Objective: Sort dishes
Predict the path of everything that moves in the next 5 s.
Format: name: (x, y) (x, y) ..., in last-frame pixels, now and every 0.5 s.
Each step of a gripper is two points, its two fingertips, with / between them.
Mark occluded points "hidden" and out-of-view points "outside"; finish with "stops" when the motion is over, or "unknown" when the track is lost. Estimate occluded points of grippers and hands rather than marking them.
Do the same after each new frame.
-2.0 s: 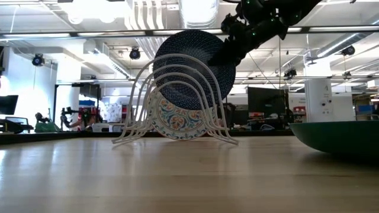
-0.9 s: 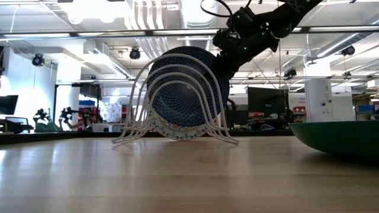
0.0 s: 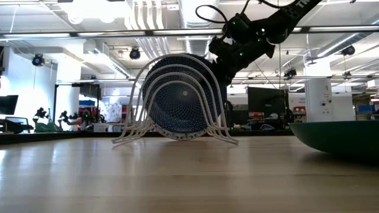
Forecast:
blue patterned plate: (184, 93) (182, 101) stops
robot's right gripper: (199, 85)/(199, 85) (197, 92)/(197, 92) (196, 93)/(197, 93) (196, 92)/(197, 94) (196, 91)/(197, 93) (200, 87)/(202, 91) (206, 90)/(209, 95) (255, 89)/(256, 95) (304, 64)/(300, 75) (345, 79)/(335, 91) (363, 98)/(352, 105)

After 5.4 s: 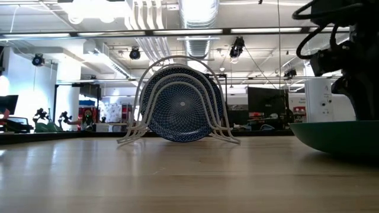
white plate: hidden hidden hidden hidden hidden hidden hidden (367, 128) (365, 121) (364, 114) (361, 105)
green plate: (371, 140) (371, 140) (371, 140) (371, 140) (371, 140) (371, 140) (370, 139) (368, 138) (364, 135) (361, 132) (358, 130)
robot's right gripper: (378, 123)/(365, 126) (370, 120)/(357, 122) (358, 118)/(342, 118) (356, 117)/(341, 118) (355, 120)/(340, 121) (362, 129)/(347, 131) (360, 135)/(354, 136) (349, 122)/(348, 122) (346, 112)/(345, 112) (343, 111)/(341, 111) (337, 83)/(336, 83)

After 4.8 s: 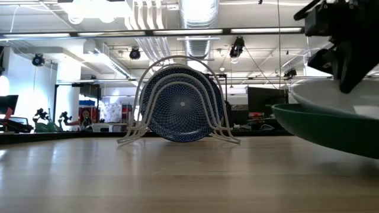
white plate: (364, 109) (357, 102) (355, 99) (346, 93) (342, 90) (342, 90) (340, 89) (342, 79) (346, 66) (349, 54) (336, 42)
green plate: (359, 131) (355, 131) (353, 131) (351, 138) (350, 141) (350, 141) (350, 141) (347, 141) (344, 141) (341, 141) (340, 141)
robot's left gripper: outside outside outside (242, 38)/(257, 17) (266, 60)/(287, 35) (255, 53)/(277, 31) (289, 89)/(317, 70) (294, 88)/(303, 83) (302, 65)/(307, 62) (313, 54)/(318, 49) (296, 13)/(300, 8)
robot's right gripper: (339, 92)/(338, 93) (331, 80)/(331, 80) (328, 73)/(328, 73) (318, 60)/(318, 60) (312, 54)/(312, 54) (312, 55)/(312, 55) (312, 53)/(312, 53) (310, 45)/(309, 47) outside/(303, 10) outside outside

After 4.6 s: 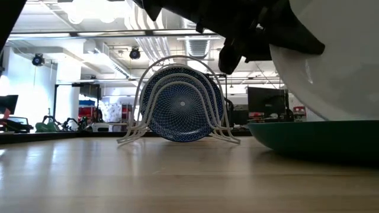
white plate: (349, 52) (332, 39) (316, 26) (303, 13) (309, 0) (309, 0) (300, 5) (279, 17) (258, 28) (246, 29) (233, 30)
robot's left gripper: (315, 49)/(320, 45) (285, 18)/(289, 14) (262, 14)/(266, 10) (257, 7)/(260, 4) outside outside outside outside outside stops
robot's right gripper: outside outside outside outside outside outside outside outside/(281, 0) (267, 21)/(267, 23) (264, 36)/(264, 37) (246, 17)/(246, 19)

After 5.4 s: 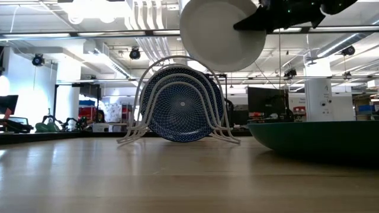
white plate: (223, 30) (216, 28) (211, 32) (207, 36) (205, 37) (205, 38) (206, 41) (205, 51) (204, 63) (199, 83) (196, 86)
robot's right gripper: (234, 26)/(234, 27) (229, 22)/(228, 24) (222, 31)/(222, 33) (220, 30)/(219, 32) (218, 31)/(218, 32) (218, 32)/(218, 34) (219, 36)/(219, 38) (220, 43)/(220, 45) (217, 55)/(217, 56) (210, 71)/(210, 72) (208, 74)/(208, 75)

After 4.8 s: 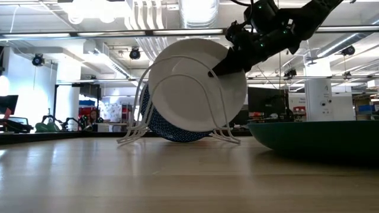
white plate: (197, 85) (193, 88) (195, 91) (195, 90) (192, 84) (191, 81) (190, 81) (189, 80) (183, 87) (178, 94) (176, 96)
white wire dish rack: (179, 101) (179, 101) (180, 101) (180, 101) (178, 101) (178, 101) (178, 101) (176, 100) (172, 100) (169, 100) (168, 100)
robot's left gripper: outside outside outside outside outside outside outside outside (146, 4)/(149, 2) (143, 16)/(146, 15) (143, 16)/(146, 15)
robot's right gripper: (209, 73)/(210, 74) (206, 76)/(206, 77) (205, 74)/(205, 75) (204, 72)/(204, 73) (201, 65)/(201, 66) (200, 62)/(200, 63) (200, 62)/(200, 63) (199, 61)/(200, 63) (194, 70)/(195, 71) (189, 81)/(190, 83) (196, 78)/(197, 81)

